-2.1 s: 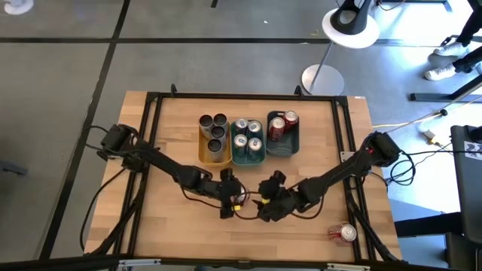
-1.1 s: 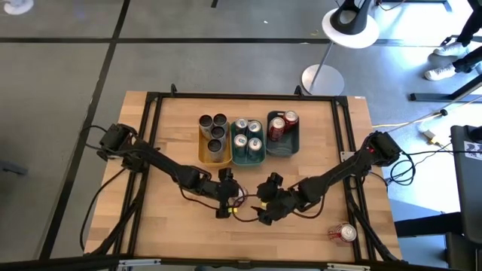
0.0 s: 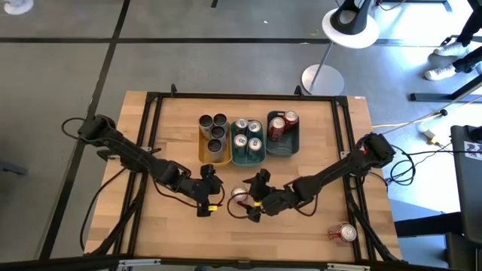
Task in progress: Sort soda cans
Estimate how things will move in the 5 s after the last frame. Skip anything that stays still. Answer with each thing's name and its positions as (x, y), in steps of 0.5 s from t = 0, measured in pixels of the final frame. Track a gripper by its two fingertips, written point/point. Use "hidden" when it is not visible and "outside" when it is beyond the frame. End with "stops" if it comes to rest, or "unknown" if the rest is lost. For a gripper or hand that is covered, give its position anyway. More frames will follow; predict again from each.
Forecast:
red soda can: (240, 196) (239, 195) (244, 189) (269, 161) (290, 139) stops
robot's right gripper: (237, 201)/(243, 181) (232, 201)/(239, 182) (234, 200)/(239, 185) (262, 163)/(272, 150) (284, 136)/(298, 130) (284, 133)/(298, 129) (285, 133)/(301, 129) (290, 145)/(304, 135) (297, 185)/(304, 172) (315, 216)/(322, 200) (314, 228)/(321, 217)

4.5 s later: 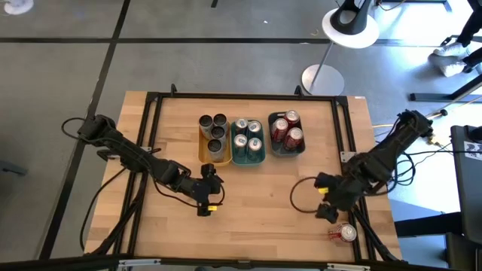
red soda can: (342, 233) (342, 233) hidden (342, 233) (342, 233) (333, 226) (297, 187) (282, 148) (281, 146) stops
robot's right gripper: (315, 216)/(322, 200) (314, 228)/(321, 217) (335, 230)/(344, 216) (340, 237)/(348, 220) (341, 244)/(348, 226) (337, 240)/(343, 225) (300, 197)/(307, 184) (282, 152)/(290, 140) (281, 148)/(289, 137) (280, 153)/(287, 141) (279, 155)/(288, 138)

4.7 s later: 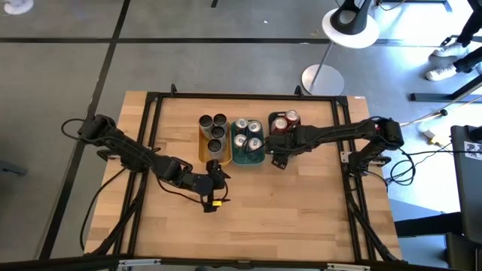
robot's left gripper: (230, 179)/(230, 200) (230, 179)/(230, 200) (230, 179)/(231, 199) (228, 190)/(228, 202) (229, 192)/(229, 194) (213, 174)/(213, 174) (204, 159)/(204, 160) (201, 161)/(201, 162) (199, 163)/(198, 164) (195, 159)/(195, 160) (192, 154)/(191, 155)
robot's right gripper: (279, 155)/(288, 140) (282, 155)/(292, 138) (292, 168)/(299, 150) (296, 163)/(296, 162) (295, 161)/(295, 161) (298, 165)/(298, 165) (313, 165)/(313, 165) (311, 170)/(311, 170) (304, 169)/(304, 169) (307, 174)/(307, 174) (306, 175)/(306, 175)

